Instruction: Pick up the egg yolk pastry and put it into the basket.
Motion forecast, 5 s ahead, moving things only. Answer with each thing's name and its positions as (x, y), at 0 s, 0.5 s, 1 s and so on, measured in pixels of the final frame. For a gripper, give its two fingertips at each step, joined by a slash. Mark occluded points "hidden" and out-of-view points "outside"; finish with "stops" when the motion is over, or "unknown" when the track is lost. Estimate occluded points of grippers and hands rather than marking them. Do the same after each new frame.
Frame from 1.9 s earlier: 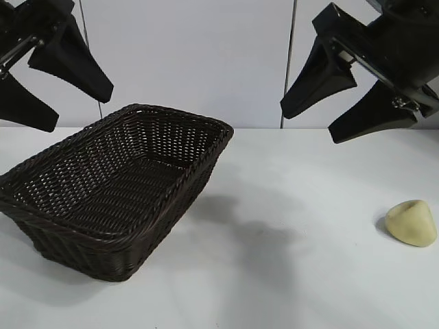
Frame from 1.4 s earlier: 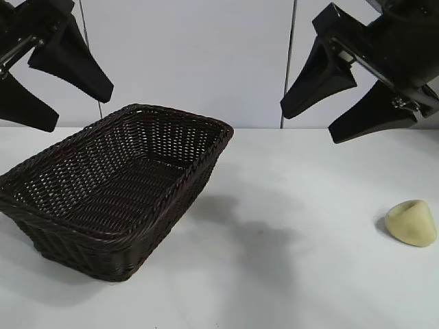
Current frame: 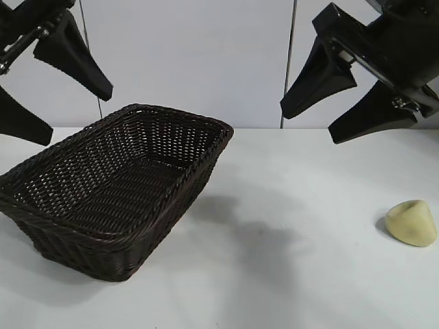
dark brown wicker basket: (115, 189) (115, 189) (115, 189) (115, 189) (115, 189) (115, 189) (121, 190) (126, 179) (142, 168) (177, 178) (179, 182)
left gripper: (108, 99)/(47, 143) (60, 101)/(5, 149) (48, 155)/(0, 209) (52, 177)/(0, 237) (71, 190)/(16, 257) (77, 215)/(38, 262) (63, 228)/(50, 248) (53, 204)/(42, 220) (52, 180)/(40, 193) (84, 175)/(67, 180) (91, 174)/(71, 174)

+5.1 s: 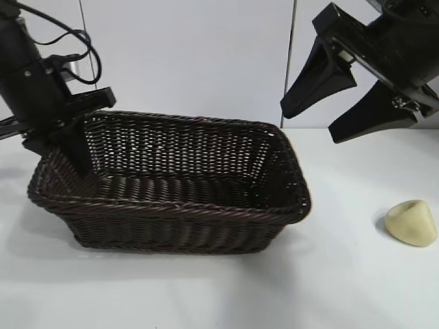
dark brown wicker basket: (170, 182) (170, 183) (171, 189) (173, 195) stops
left gripper: (86, 175)/(67, 174) (86, 176)/(67, 176) (89, 180)/(64, 180) (105, 177)/(52, 180) (89, 150)/(28, 155) (63, 117)/(3, 124) outside outside outside outside outside

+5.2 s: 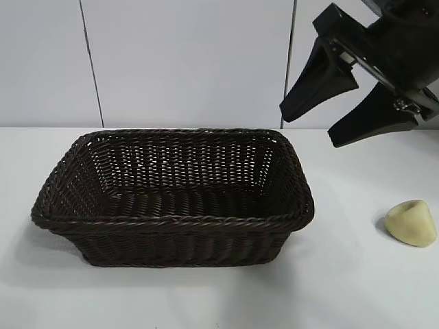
pale yellow egg yolk pastry: (411, 223) (411, 223) (411, 223) (411, 223) (411, 223) (412, 223) (413, 185) (411, 120) (332, 97) (223, 99) (181, 147)
right gripper: (285, 119)/(333, 144) (314, 105)/(368, 128) (381, 95)/(421, 111) (406, 129)/(438, 143) (391, 190)/(438, 200) (405, 214)/(438, 219) (416, 178)/(437, 178) (420, 113)/(437, 113) (342, 90)/(358, 89) (232, 92)/(248, 91) (182, 142)/(196, 141)

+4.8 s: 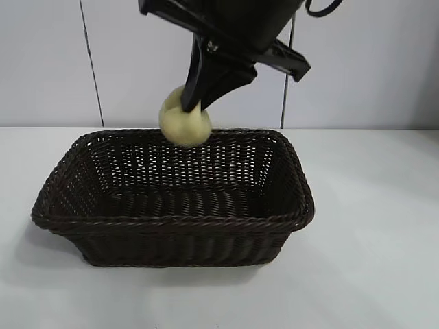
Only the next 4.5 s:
pale yellow egg yolk pastry: (185, 117) (175, 192) (177, 205) stops
right gripper: (187, 110)/(202, 109) (174, 189)/(187, 188) (154, 193)/(203, 195) (188, 134)/(244, 134) (272, 117)/(322, 114) (390, 105)/(435, 103) (429, 127)/(438, 127) outside outside outside

